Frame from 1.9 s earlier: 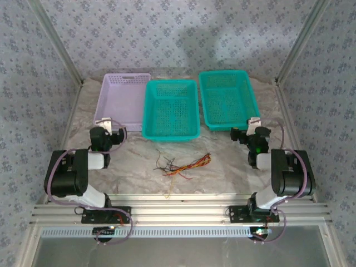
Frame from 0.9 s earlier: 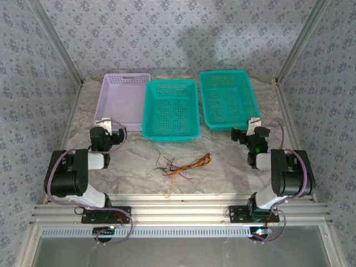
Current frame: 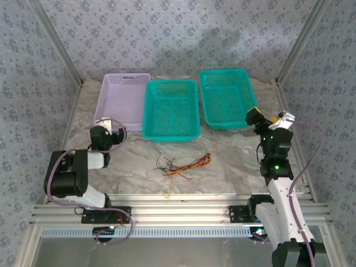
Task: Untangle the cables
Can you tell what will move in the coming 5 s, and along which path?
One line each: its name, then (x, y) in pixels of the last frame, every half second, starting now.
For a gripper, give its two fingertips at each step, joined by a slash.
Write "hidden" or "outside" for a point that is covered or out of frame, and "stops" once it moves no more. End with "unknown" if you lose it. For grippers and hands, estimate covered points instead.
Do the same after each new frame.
red and yellow cable bundle: (188, 166) (188, 166) (188, 166) (188, 166) (188, 166) (188, 166) (188, 166) (185, 167) (186, 169) (188, 162) (189, 142)
thin black cable: (181, 164) (181, 164) (181, 164) (181, 164) (181, 164) (181, 164) (181, 164) (179, 165) (180, 168) (182, 163) (184, 143)
tangle of red, black and yellow cables: (184, 166) (184, 166) (184, 166) (184, 166) (184, 166) (184, 166) (184, 166) (183, 167) (183, 169) (184, 163) (186, 144)
robot's left gripper: (103, 129)/(121, 128) (96, 120)/(115, 115) (95, 127)/(109, 115) (104, 139)/(116, 126) (107, 138)/(121, 125) (113, 137)/(130, 127) (117, 138)/(135, 128) (121, 138)/(139, 130) (127, 138)/(145, 130) (137, 131)/(154, 126) (153, 124)/(166, 121)
robot's right gripper: (254, 108)/(271, 118) (224, 117)/(243, 121) (208, 144)/(227, 145) (193, 163)/(212, 165) (192, 164)/(210, 168) (193, 163)/(210, 168) (194, 158)/(209, 163) (193, 156)/(199, 158) (197, 155)/(197, 155) (199, 144)/(199, 145) (197, 125)/(197, 125)

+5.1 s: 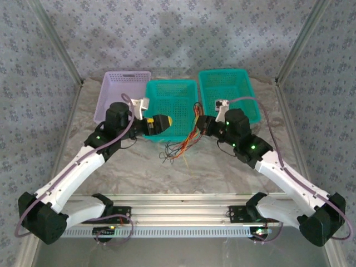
red and yellow cable bundle: (190, 138) (179, 132) (178, 132) (176, 136) (178, 134) (179, 136) (185, 141) (200, 142) (212, 141) (198, 146) (189, 153)
thin black cable: (185, 140) (176, 134) (177, 134) (174, 139) (177, 135) (179, 137) (187, 143) (201, 143) (211, 144) (199, 150) (191, 156)
tangle of red, black and yellow cables: (187, 140) (177, 134) (177, 134) (175, 137) (177, 135) (177, 137) (179, 143) (195, 143) (210, 143) (196, 148) (186, 155)
robot's left gripper: (158, 122)/(171, 120) (180, 131)/(189, 134) (173, 134)/(182, 138) (174, 130)/(182, 135) (177, 133)/(178, 134) (171, 135)/(171, 135) (158, 135)/(158, 135) (150, 137)/(151, 137) (144, 138)/(145, 138) (160, 133)/(174, 139) (175, 137)/(186, 143)
robot's right gripper: (196, 119)/(196, 119) (183, 114)/(183, 114) (183, 114)/(183, 114) (179, 118)/(179, 118) (179, 120)/(179, 120) (182, 125)/(182, 124) (200, 135)/(201, 135) (217, 132)/(217, 132) (221, 131)/(222, 131) (200, 137)/(201, 137) (195, 142)/(195, 142)

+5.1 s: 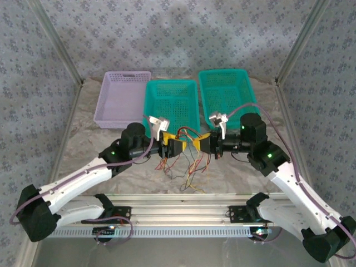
red and yellow cable bundle: (187, 155) (185, 152) (179, 151) (170, 151) stops
thin black cable: (190, 157) (190, 156) (183, 155) (175, 158) stops
tangle of red, black and yellow cables: (184, 156) (180, 155) (173, 155) (166, 155) stops
robot's left gripper: (177, 138)/(186, 143) (174, 142)/(174, 142) (166, 140)/(166, 140) (167, 136)/(167, 136) (168, 141)/(168, 141) (166, 140)/(166, 140) stops
robot's right gripper: (194, 143)/(194, 142) (204, 135)/(204, 134) (212, 130)/(219, 129) (203, 131)/(211, 128) (190, 142)/(196, 138) (195, 141)/(195, 141) (196, 143)/(203, 138) (191, 145)/(191, 145) (193, 143)/(199, 139) (189, 146)/(192, 144) (192, 143)/(194, 141)

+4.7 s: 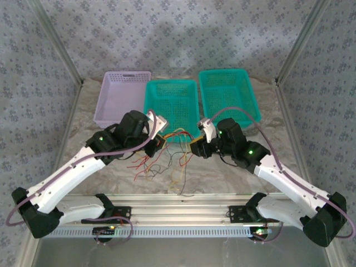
red and yellow cable bundle: (170, 152) (170, 152) (168, 155) (167, 157) (170, 158) (176, 154) (191, 144) (194, 137) (190, 137) (193, 136) (197, 135)
thin black cable: (174, 158) (174, 158) (172, 160) (171, 162) (173, 162) (177, 160) (191, 150) (195, 143) (191, 142) (195, 140) (200, 139)
tangle of red, black and yellow cables: (165, 156) (165, 156) (163, 158) (163, 160) (165, 161) (171, 157) (188, 147) (192, 140) (186, 140) (185, 141) (181, 144)
robot's left gripper: (164, 140)/(164, 140) (164, 140)/(164, 141) (162, 141)/(162, 142) (159, 145)/(160, 146) (163, 147)/(163, 147) (163, 147)/(164, 147) (160, 146)/(160, 146) (166, 142)/(178, 150) (167, 139)/(179, 144) (169, 141)/(169, 142) (165, 146)/(166, 147)
robot's right gripper: (189, 145)/(193, 143) (191, 144)/(194, 142) (200, 138)/(200, 138) (197, 137)/(202, 135) (185, 149)/(191, 144) (191, 146)/(191, 146) (216, 129)/(216, 129) (205, 128)/(205, 128) (201, 130)/(201, 130) (205, 127)/(205, 127) (222, 123)/(222, 123)

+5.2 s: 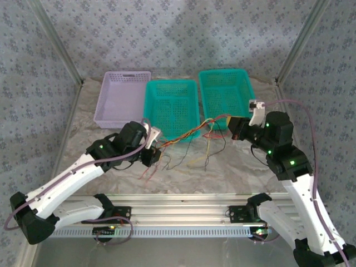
red and yellow cable bundle: (197, 135) (204, 127) (225, 119) (248, 119) (269, 122) (246, 120) (211, 119) (204, 115) (202, 114) (200, 112) (196, 113)
thin black cable: (202, 139) (201, 128) (203, 116) (218, 124) (249, 141) (234, 136) (208, 130) (201, 123) (199, 122) (197, 122) (195, 123)
tangle of red, black and yellow cables: (178, 146) (168, 145) (153, 136) (139, 134) (127, 137) (141, 146) (164, 157) (167, 155) stops
robot's left gripper: (159, 153)/(160, 154) (147, 151)/(148, 151) (125, 139)/(126, 139) (104, 136)/(105, 135) (95, 135)/(95, 134) (117, 133)/(117, 133) (139, 131)/(155, 132) (167, 141)/(178, 150) (172, 143)/(185, 158) (182, 141)/(194, 158) (186, 137)/(198, 151)
robot's right gripper: (229, 118)/(229, 118) (245, 111)/(245, 111) (273, 114)/(273, 114) (293, 117)/(293, 117) (302, 119)/(302, 119) (265, 110)/(265, 110) (230, 103)/(231, 103) (225, 96)/(225, 96) (226, 90)/(226, 90) (223, 87)/(223, 87) (214, 91)/(214, 91)

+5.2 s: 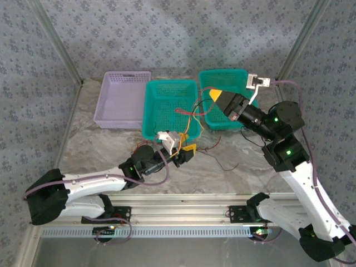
red and yellow cable bundle: (194, 114) (206, 113) (222, 115) (241, 120) (240, 127) (235, 130) (232, 132) (230, 132) (229, 132) (228, 130) (228, 130)
thin black cable: (194, 123) (194, 131) (176, 135) (142, 114) (158, 93) (169, 99) (175, 111) (179, 115) (181, 117) (178, 116) (178, 117)
robot's left gripper: (188, 136)/(196, 145) (182, 140)/(182, 140) (161, 143)/(162, 143) (139, 126)/(139, 126) (158, 93)/(158, 93) (165, 90)/(165, 90) (168, 114)/(168, 114) (175, 109)/(178, 109) (174, 104)/(181, 105) (171, 94)/(186, 97) (168, 93)/(185, 97)
robot's right gripper: (212, 92)/(212, 92) (233, 94)/(233, 94) (259, 100)/(259, 100) (266, 113)/(266, 113) (259, 119)/(259, 119) (261, 121)/(261, 121) (255, 123)/(255, 123) (254, 123)/(254, 123) (252, 122)/(252, 122) (249, 120)/(249, 120) (247, 118)/(247, 118)

